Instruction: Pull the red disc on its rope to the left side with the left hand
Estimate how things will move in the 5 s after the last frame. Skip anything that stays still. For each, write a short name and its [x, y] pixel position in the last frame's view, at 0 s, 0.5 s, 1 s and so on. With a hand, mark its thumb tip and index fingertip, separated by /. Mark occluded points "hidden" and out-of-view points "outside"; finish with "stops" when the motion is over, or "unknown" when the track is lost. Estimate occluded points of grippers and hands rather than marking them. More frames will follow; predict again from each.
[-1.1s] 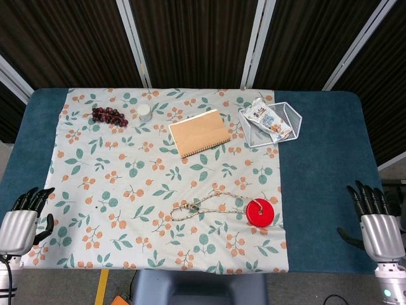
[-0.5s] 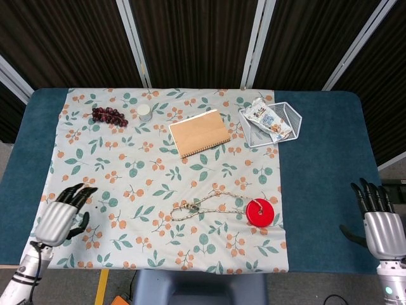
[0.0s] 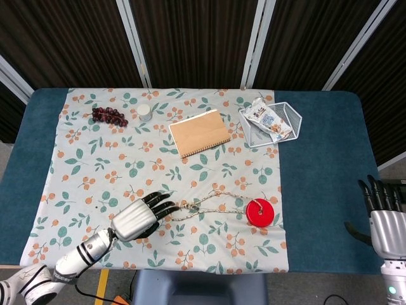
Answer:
red disc on a rope: [259, 213] [259, 213] [259, 213] [259, 213] [259, 213] [259, 213] [256, 212] [250, 212] [190, 204] [118, 193] [91, 189]
left robot hand: [158, 224]/[180, 208] [171, 233]/[193, 218] [170, 226]/[190, 212] [164, 222]/[183, 210] [162, 222]/[178, 213] [160, 223]/[174, 213] [159, 220]/[166, 213] [152, 211]/[158, 200] [91, 188]/[94, 174] outside outside
right robot hand: [346, 223]/[360, 180] [357, 225]/[376, 183] [359, 226]/[378, 184] [359, 226]/[377, 184] [356, 224]/[374, 184] [353, 224]/[370, 183] [352, 224]/[368, 182] [353, 224]/[369, 182] [352, 222]/[368, 181] [346, 221]/[359, 180] [345, 222]/[357, 180]

